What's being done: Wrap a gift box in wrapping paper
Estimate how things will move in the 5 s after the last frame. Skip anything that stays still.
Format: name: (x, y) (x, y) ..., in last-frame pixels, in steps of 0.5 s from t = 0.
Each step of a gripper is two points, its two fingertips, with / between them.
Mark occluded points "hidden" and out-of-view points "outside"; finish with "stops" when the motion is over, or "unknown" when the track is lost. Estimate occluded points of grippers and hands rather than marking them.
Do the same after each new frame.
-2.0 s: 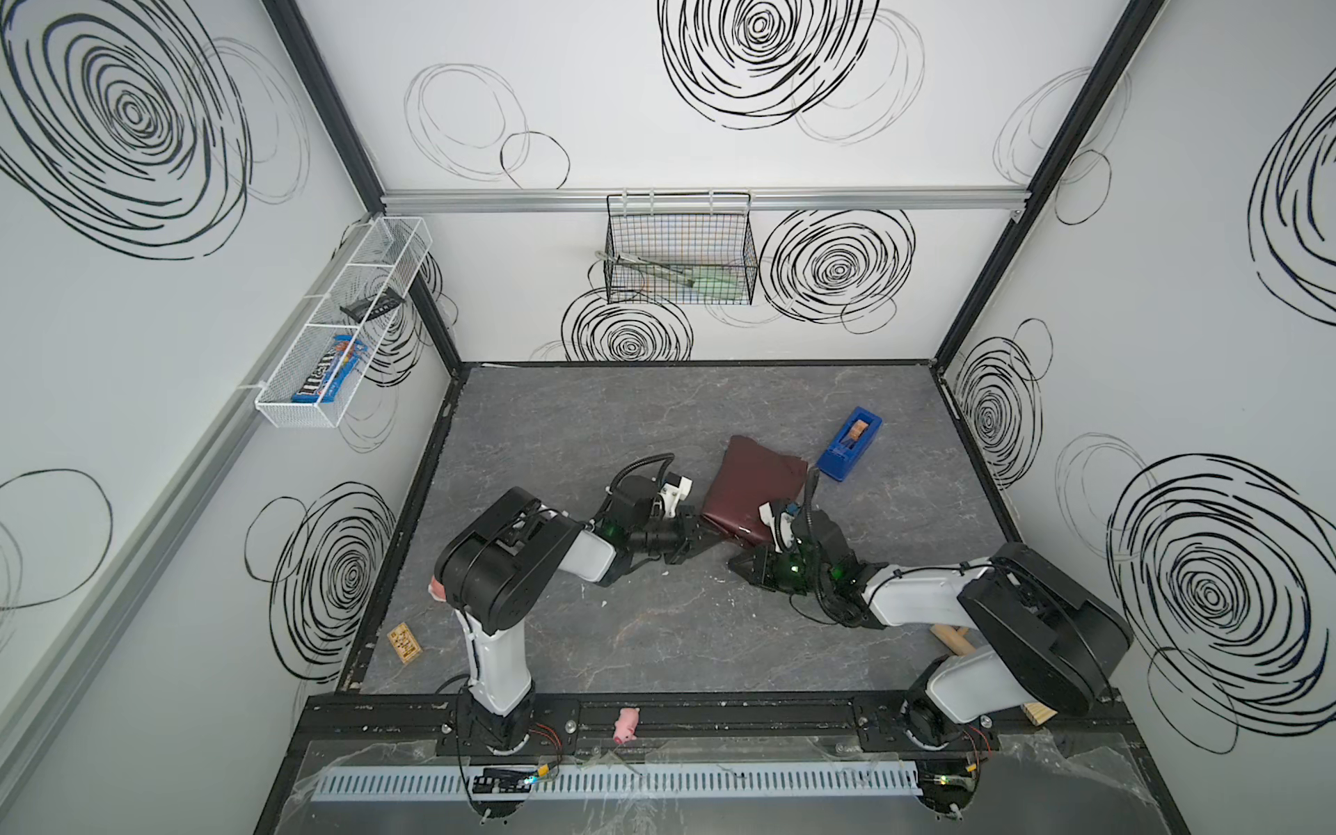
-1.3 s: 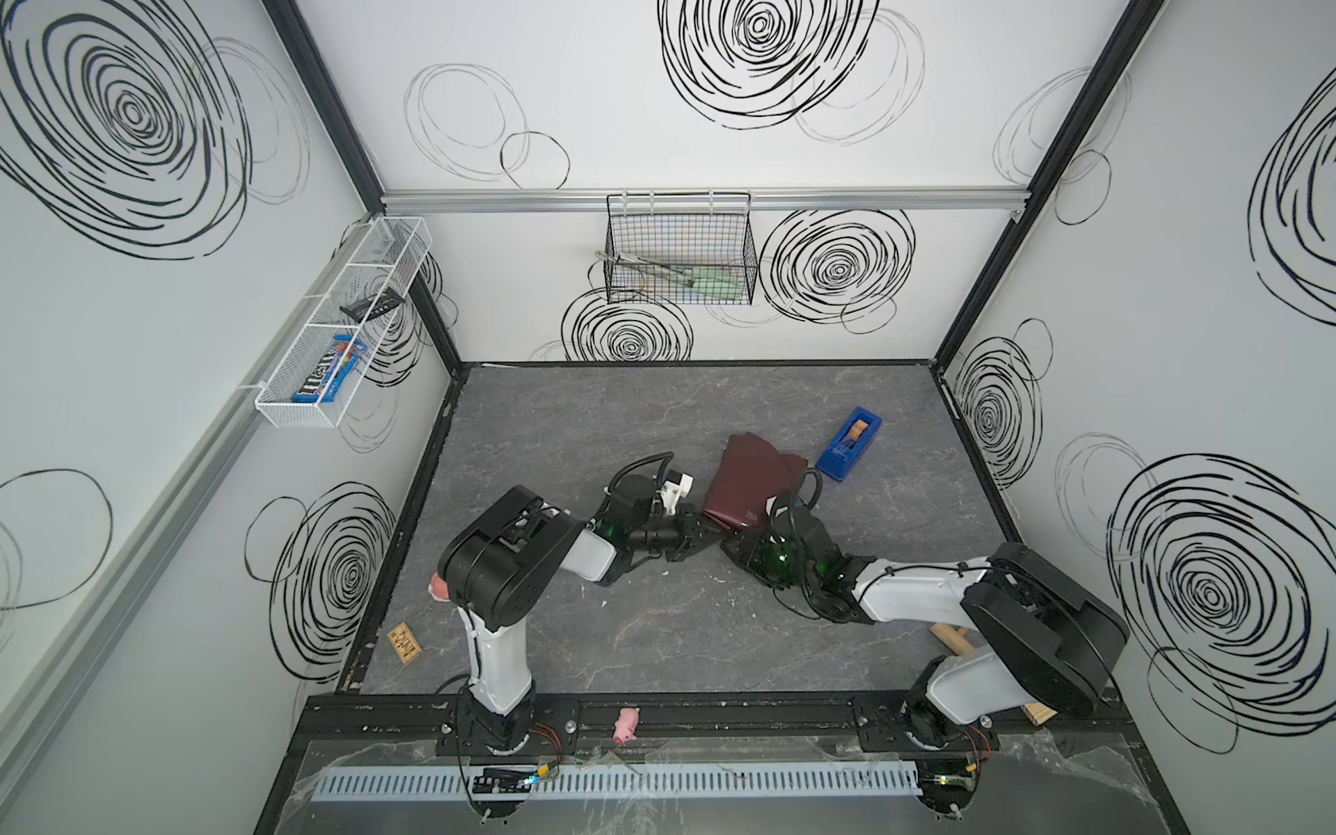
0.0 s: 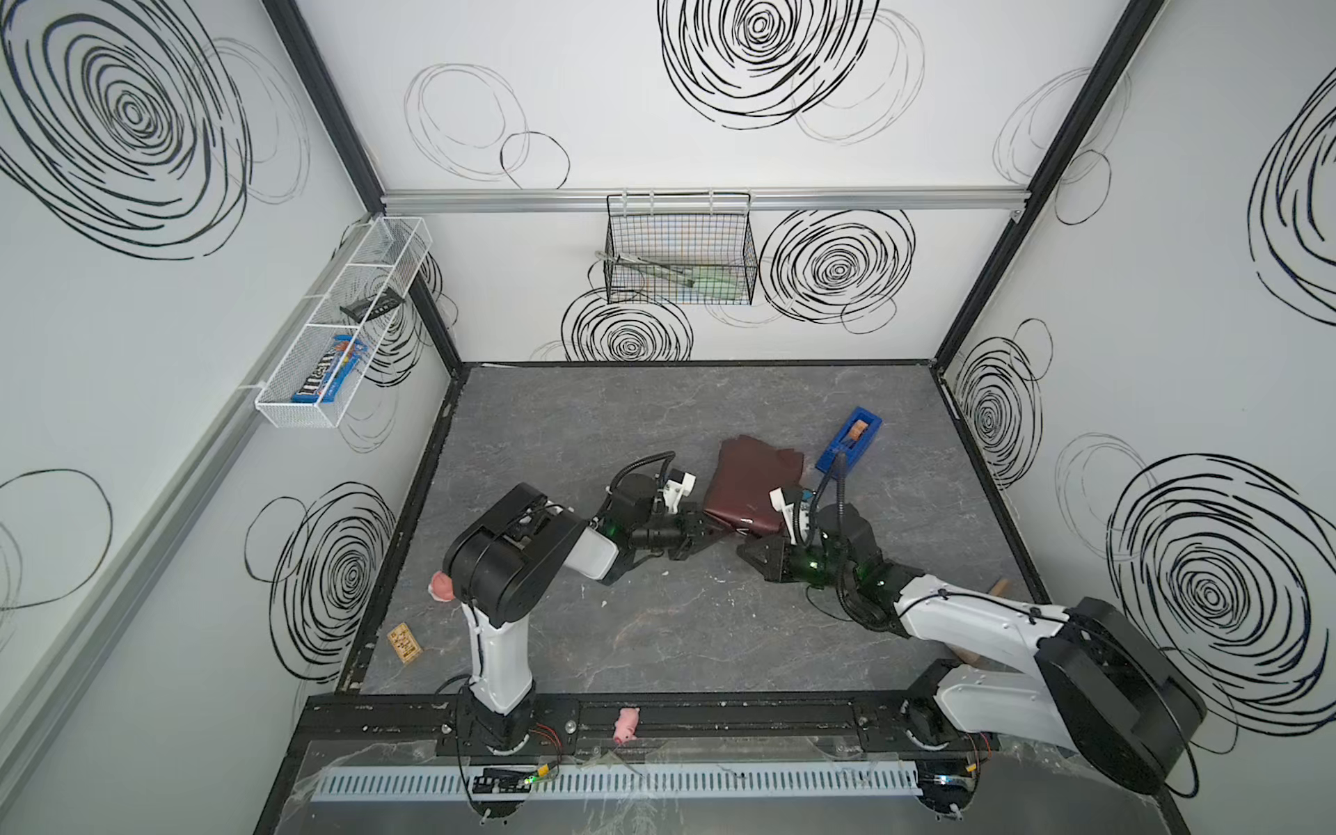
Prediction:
left gripper: (729, 532)/(718, 524) (731, 532)/(718, 524) (729, 532)/(718, 524) (729, 532)/(718, 524) (730, 531)/(719, 524) (731, 531)/(720, 524) (731, 532)/(720, 524) (724, 531)/(715, 522) (724, 482)/(716, 472) (743, 478)/(733, 463) (741, 476)/(731, 463)
right gripper: (737, 549)/(745, 543) (735, 543)/(743, 536) (732, 539)/(740, 533) (731, 541)/(739, 534) (732, 541)/(740, 534) (733, 540)/(741, 534) (735, 535)/(743, 530) (774, 521)/(781, 515) (777, 491)/(785, 484) (762, 482)/(770, 472) (751, 476)/(762, 468)

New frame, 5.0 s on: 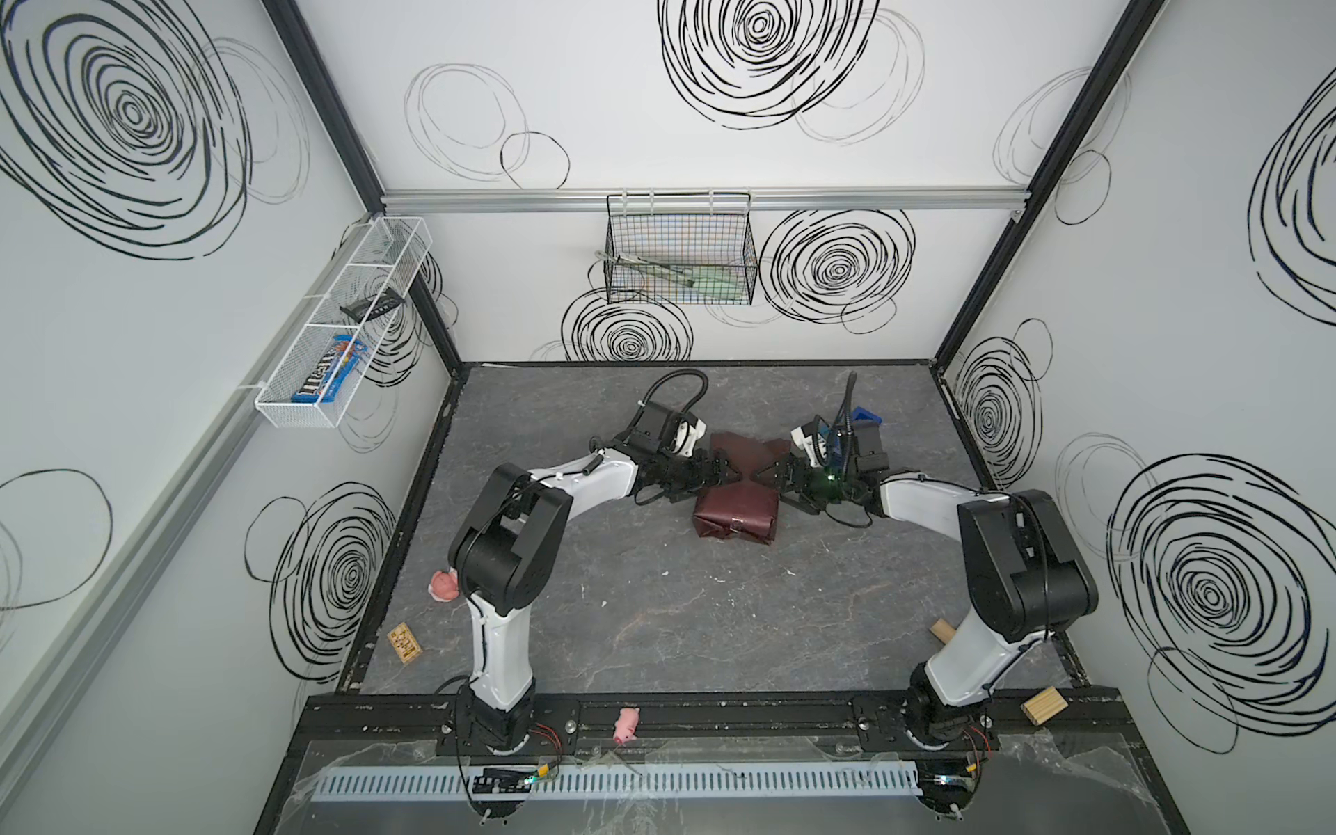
left gripper: (741, 476)/(731, 463) (727, 490)/(716, 479) (720, 494)/(709, 485) (719, 482)/(709, 475) (718, 470)/(708, 465) (713, 478)/(703, 473) (712, 483)/(701, 479) (711, 481)/(700, 479) (713, 484)/(702, 483) (721, 490)/(710, 489) (702, 486)/(692, 484)

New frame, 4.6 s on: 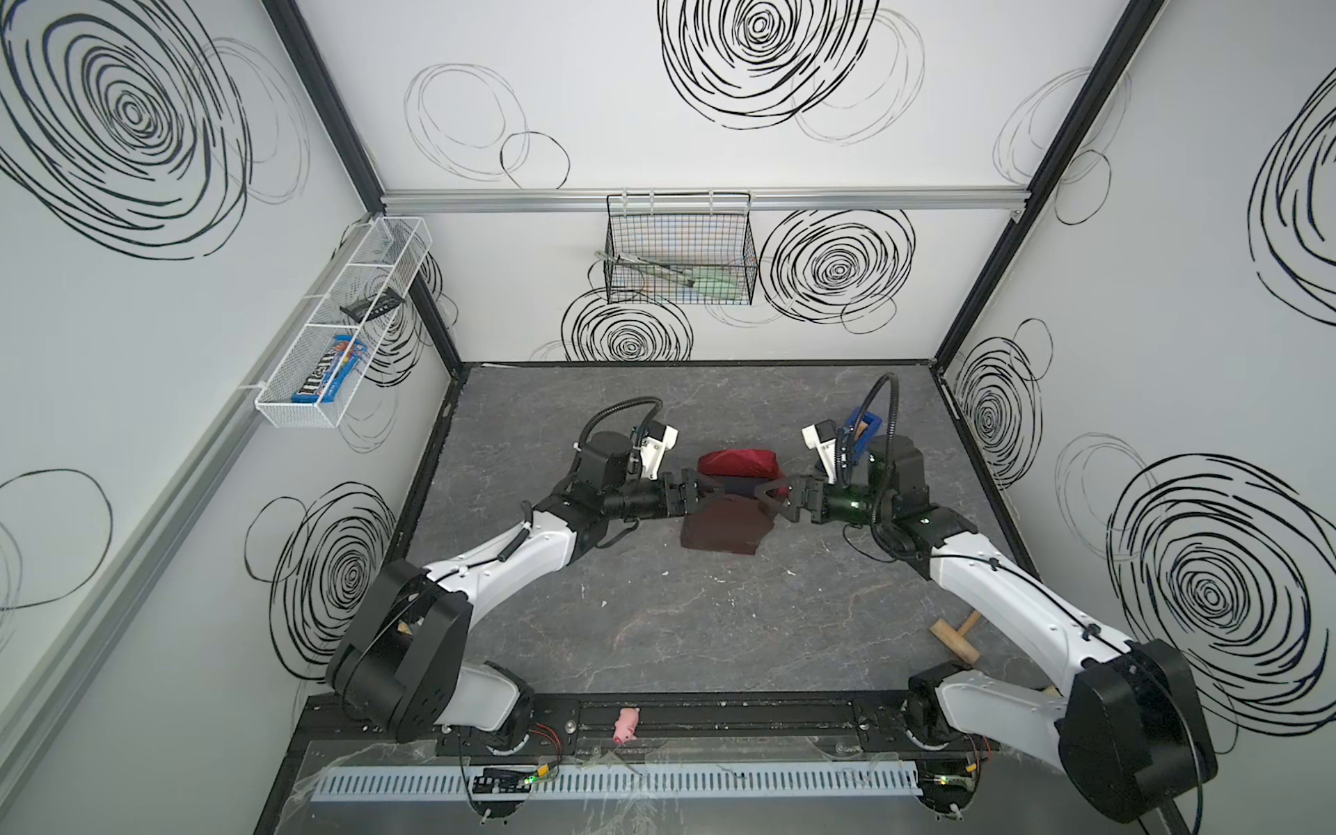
left gripper: (722, 491)/(712, 491) (696, 484)/(687, 482) (671, 478)/(662, 474) (645, 472)/(637, 466) (645, 472)/(637, 466) (666, 480)/(658, 474) (668, 486)/(659, 483) (669, 492)/(661, 493) (671, 497)/(663, 498) (672, 501)/(664, 501) (682, 488)/(674, 489)
right gripper: (758, 495)/(768, 491) (747, 496)/(752, 490) (737, 498)/(736, 489) (726, 499)/(720, 488) (726, 499)/(720, 488) (739, 443)/(749, 438) (735, 471)/(745, 466) (732, 500)/(741, 494) (726, 504)/(734, 497) (718, 491)/(726, 484) (716, 496)/(724, 490)

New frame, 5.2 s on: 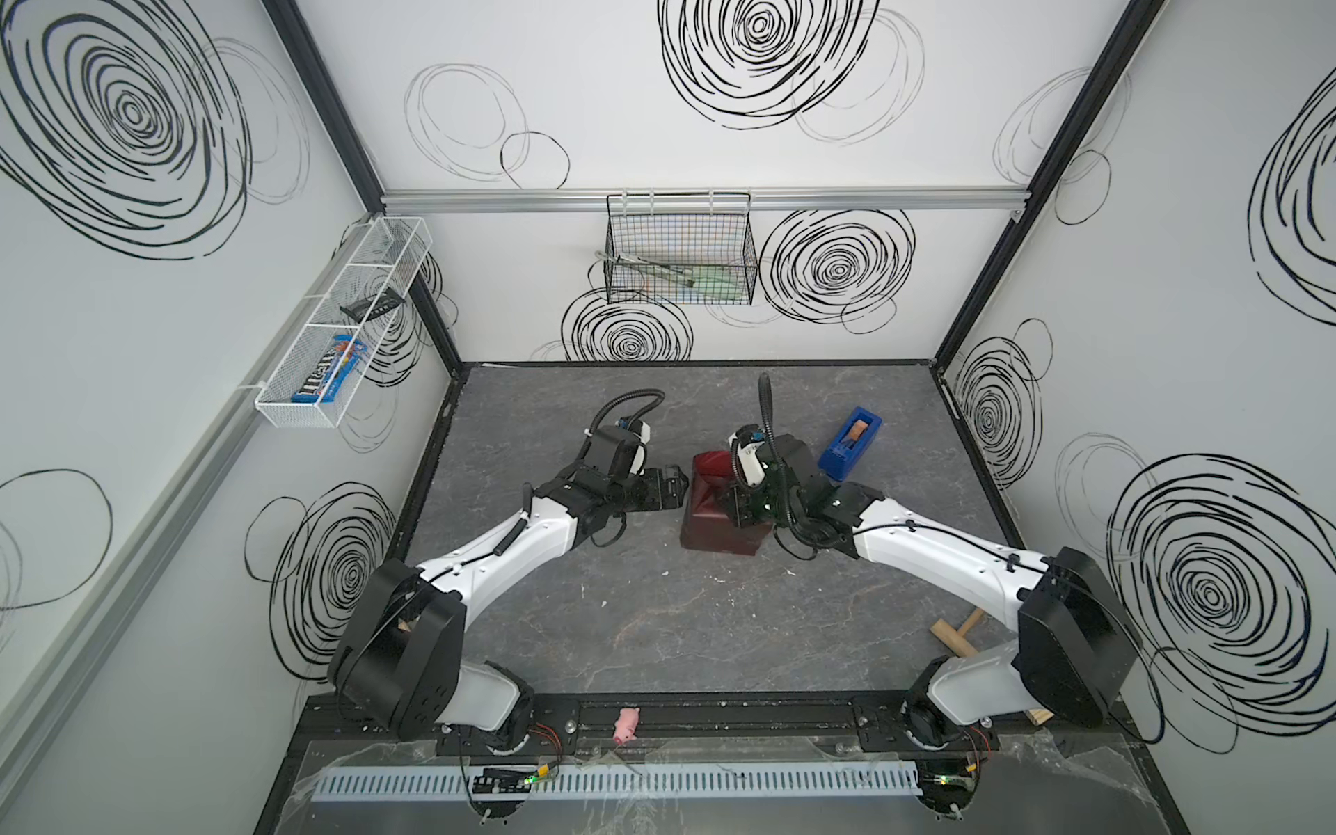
left gripper: (689, 482)/(681, 482) (704, 491)/(693, 491) (701, 498)/(692, 497) (700, 503)/(692, 501) (701, 503)/(693, 501) (703, 503)/(694, 501) (704, 503)/(695, 501) (704, 503)/(695, 501) (705, 501)/(697, 499) (712, 489)/(704, 491) (716, 485)/(707, 488)
right gripper: (714, 499)/(722, 493) (714, 499)/(722, 493) (714, 499)/(722, 493) (714, 499)/(722, 493) (714, 499)/(722, 493) (716, 498)/(725, 491) (747, 498)/(755, 492) (774, 513)/(781, 505) (772, 506)/(778, 499) (764, 505)/(772, 498) (756, 505)/(765, 499)

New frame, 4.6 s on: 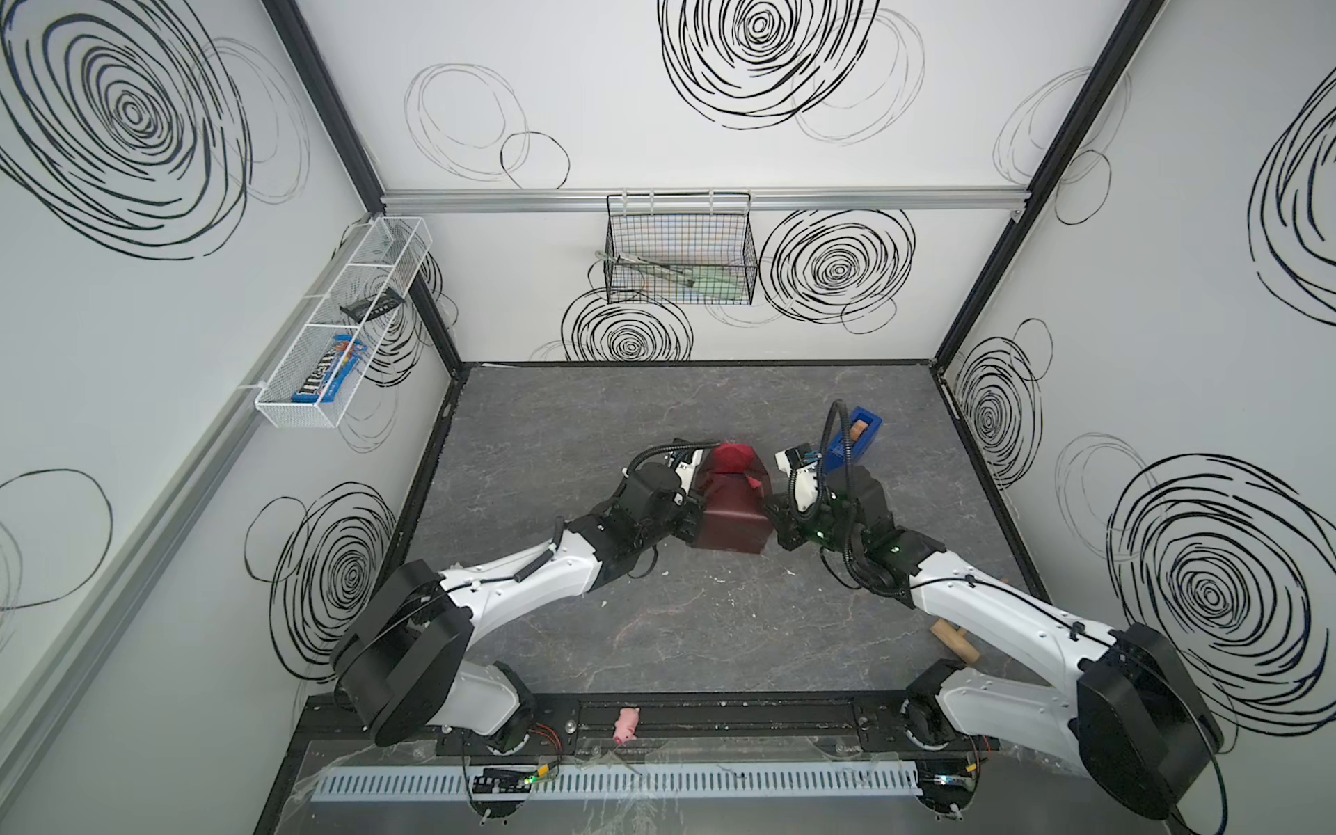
right gripper: (762, 505)/(770, 499) (755, 505)/(764, 499) (748, 505)/(758, 499) (741, 505)/(751, 499) (739, 499)/(749, 495) stops

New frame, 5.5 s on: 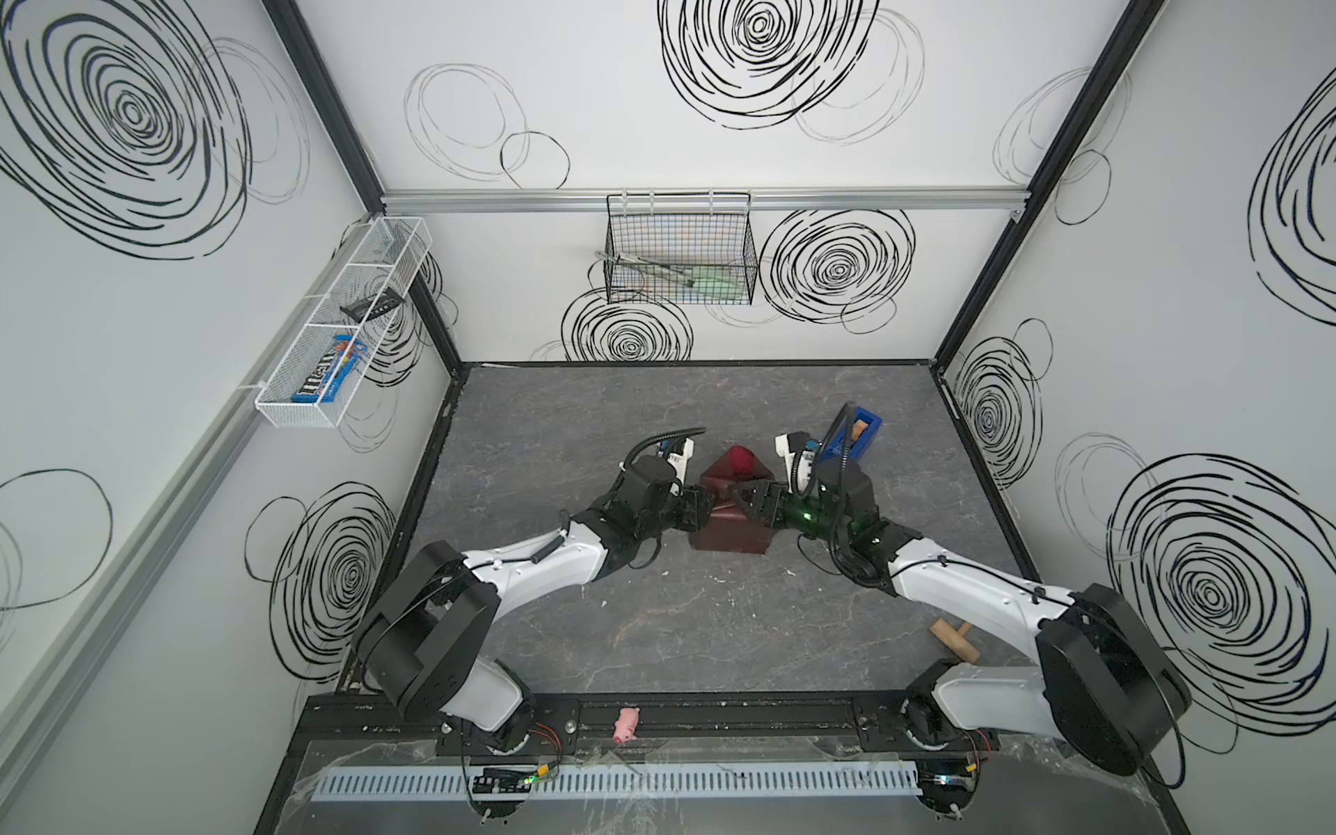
left gripper: (726, 499)/(716, 497) (724, 499)/(714, 497) (722, 499)/(712, 497) (715, 487)/(705, 487) (706, 453)/(698, 455) (724, 437)/(715, 438) (739, 448)/(729, 444) (737, 443)/(729, 439) (734, 445)/(725, 441) (728, 458)/(719, 456) (712, 472)/(704, 468)

